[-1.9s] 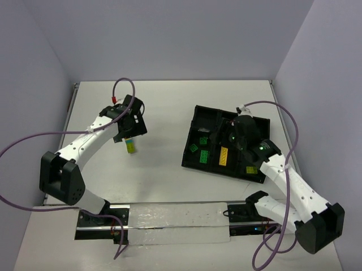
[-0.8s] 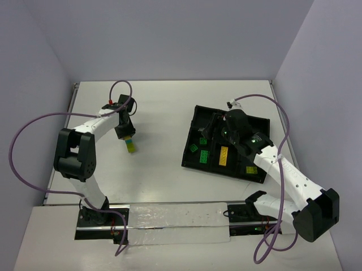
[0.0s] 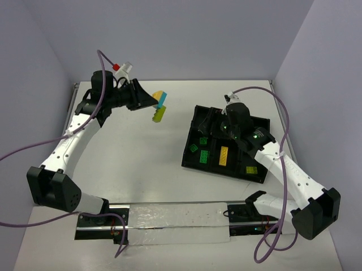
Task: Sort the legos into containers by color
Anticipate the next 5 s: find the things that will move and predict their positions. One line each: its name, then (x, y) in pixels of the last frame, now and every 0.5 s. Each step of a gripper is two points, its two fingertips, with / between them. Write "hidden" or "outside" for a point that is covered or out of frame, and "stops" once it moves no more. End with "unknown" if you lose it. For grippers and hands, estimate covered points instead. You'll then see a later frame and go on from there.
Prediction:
lime green lego brick: (159, 114) (164, 116) (167, 118) (167, 118) (166, 118) (165, 118) (165, 119) (165, 119) (165, 120) stops
blue lego brick: (162, 100) (166, 103) (170, 104) (169, 104) (169, 103) (169, 105) stops
yellow curved lego brick: (157, 98) (161, 100) (165, 102) stops
robot's left gripper: (154, 103)/(158, 101) (163, 108)/(165, 106) (163, 107)/(165, 105) (163, 106)/(164, 105) (162, 106)/(163, 105) stops
robot's right gripper: (199, 127)/(212, 129) (189, 125)/(199, 124) (170, 128)/(180, 125) (162, 126)/(171, 123) (158, 124)/(166, 121) (158, 126)/(165, 122) (158, 125)/(165, 122) (158, 125)/(166, 122) (158, 124)/(164, 122) (160, 124)/(163, 123) (161, 124)/(164, 124)

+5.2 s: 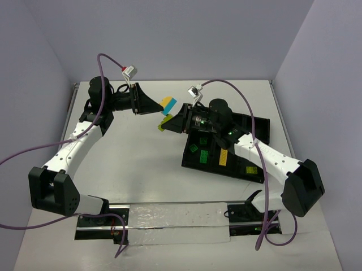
lime green lego brick: (166, 123) (182, 127) (210, 137) (217, 144) hidden hidden hidden (254, 159) stops
blue lego brick: (169, 107) (169, 108) (169, 107) (169, 107) (169, 107) (169, 108) (171, 107) (171, 106) (173, 107) (175, 109) (176, 108)
yellow curved lego brick: (165, 103) (165, 104) (165, 103) (165, 103) (165, 103) (166, 103) (167, 103) (168, 102) (170, 103) (172, 105) (174, 104)
robot's left gripper: (162, 108)/(163, 107) (162, 109)/(163, 108) (162, 109)/(163, 108) (162, 109)/(163, 107) (162, 109)/(163, 107) (163, 109)/(164, 108) (165, 109)/(166, 107) (165, 107)/(166, 106) (166, 106)/(167, 105) (168, 110)/(168, 108) (170, 109)/(171, 108)
robot's right gripper: (162, 125)/(165, 125) (172, 129)/(176, 128) (208, 139)/(214, 140) (214, 146)/(221, 148) (234, 145)/(241, 149) (250, 150)/(255, 155) (252, 150)/(263, 163) (242, 137)/(253, 146) (214, 116)/(223, 118) (190, 117)/(199, 117) (180, 112)/(187, 111)

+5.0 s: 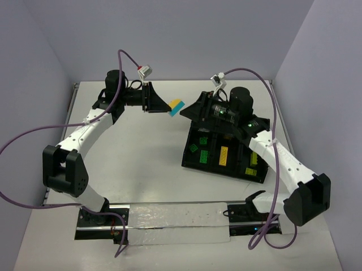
blue lego brick: (176, 108) (176, 108) (176, 109) (177, 109) (178, 110) (179, 113) (182, 126) (200, 124) (218, 123) (217, 120) (211, 118)
robot's left gripper: (170, 110)/(171, 108) (170, 109)/(171, 108) (171, 110)/(171, 109) (170, 110)/(171, 109) (171, 111)/(171, 110) (173, 112)/(173, 111) (169, 109)/(170, 108) (168, 107)/(169, 106) (167, 107)/(169, 106) (167, 104)/(168, 102) (166, 103)/(168, 102)
robot's right gripper: (180, 112)/(188, 110) (176, 110)/(183, 109) (174, 107)/(178, 106) (174, 107)/(178, 107) (176, 108)/(179, 108) (179, 111)/(182, 111) (183, 122)/(186, 122) (189, 124)/(194, 125) (221, 119)/(227, 121) (218, 115)/(224, 117) (209, 110)/(220, 115)

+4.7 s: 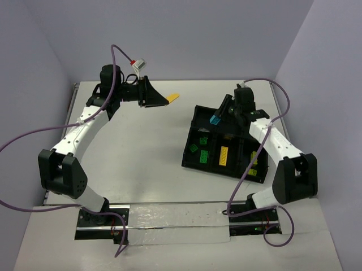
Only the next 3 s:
blue lego brick: (215, 119) (209, 117) (205, 116) stops
yellow curved lego brick: (171, 98) (182, 106) (199, 123) (218, 145) (226, 153) (230, 158) (230, 158)
robot's left gripper: (167, 103)/(168, 102) (167, 104)/(169, 103) (197, 127)/(199, 127) (214, 149)/(217, 148) (214, 147)/(225, 146) (188, 118)/(199, 117) (153, 88)/(167, 86)
robot's right gripper: (216, 113)/(222, 116) (206, 109)/(219, 114) (225, 101)/(240, 109) (248, 101)/(263, 112) (245, 109)/(260, 118) (243, 110)/(259, 119) (242, 112)/(259, 121)

